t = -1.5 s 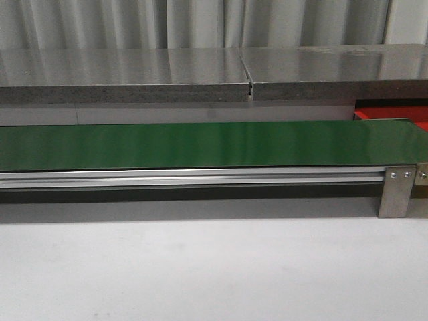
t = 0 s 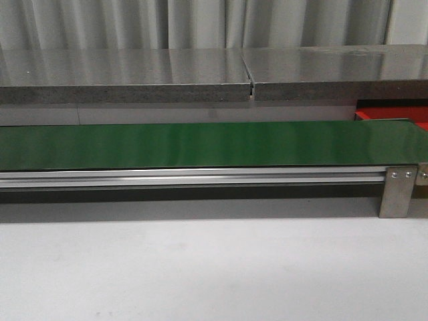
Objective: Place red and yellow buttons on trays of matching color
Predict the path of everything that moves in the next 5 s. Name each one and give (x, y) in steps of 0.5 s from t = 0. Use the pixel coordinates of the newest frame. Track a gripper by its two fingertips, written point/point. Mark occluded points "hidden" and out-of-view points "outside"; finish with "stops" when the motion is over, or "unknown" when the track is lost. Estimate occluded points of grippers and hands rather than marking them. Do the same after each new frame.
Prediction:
red mushroom push button: hidden hidden hidden hidden hidden hidden (2, 130) (10, 123) (26, 121) (47, 120) (69, 120)

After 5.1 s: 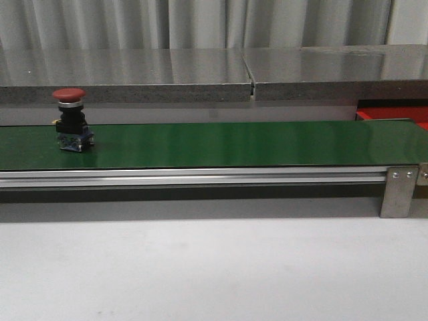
red mushroom push button: (73, 120) (93, 119) (112, 119) (133, 119) (153, 118) (174, 118) (195, 118) (216, 118) (236, 117) (257, 117) (278, 116)
yellow mushroom push button: hidden hidden hidden hidden hidden hidden hidden (1, 140) (7, 123) (23, 122) (43, 122)
robot's right gripper: outside outside outside outside outside outside outside outside outside (385, 66)/outside (291, 99)/(328, 95)

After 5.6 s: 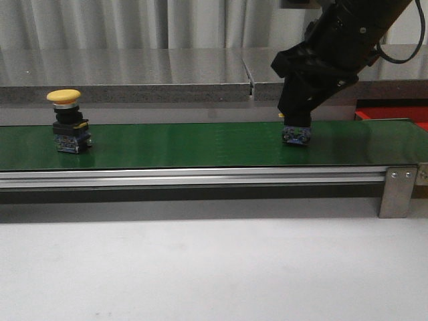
red mushroom push button: (298, 114) (361, 31) hidden hidden hidden hidden hidden hidden hidden hidden hidden
yellow mushroom push button: (69, 121) (91, 121) (112, 120) (134, 120) (156, 120) (178, 119) (201, 119) (223, 119) (246, 118) (266, 118) (288, 111)
robot's right gripper: (290, 105)/(309, 103) (415, 4)/outside outside outside outside outside outside outside (328, 85)/(363, 81) (271, 109)/(303, 102) (275, 108)/(293, 104)

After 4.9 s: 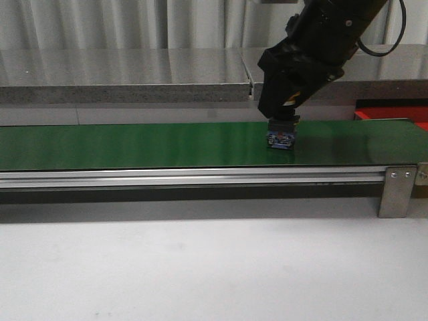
yellow mushroom push button: (283, 118) (306, 89) hidden hidden hidden hidden hidden hidden hidden hidden hidden
robot's right gripper: (270, 105)/(295, 99) (293, 80)/(311, 77) outside outside outside outside outside outside outside stops

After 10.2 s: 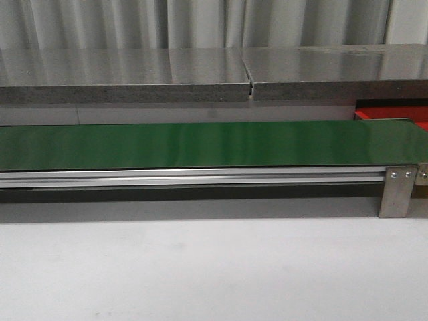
red mushroom push button: hidden hidden hidden hidden hidden hidden (2, 130) (7, 125) (21, 120) (42, 119) (62, 119)

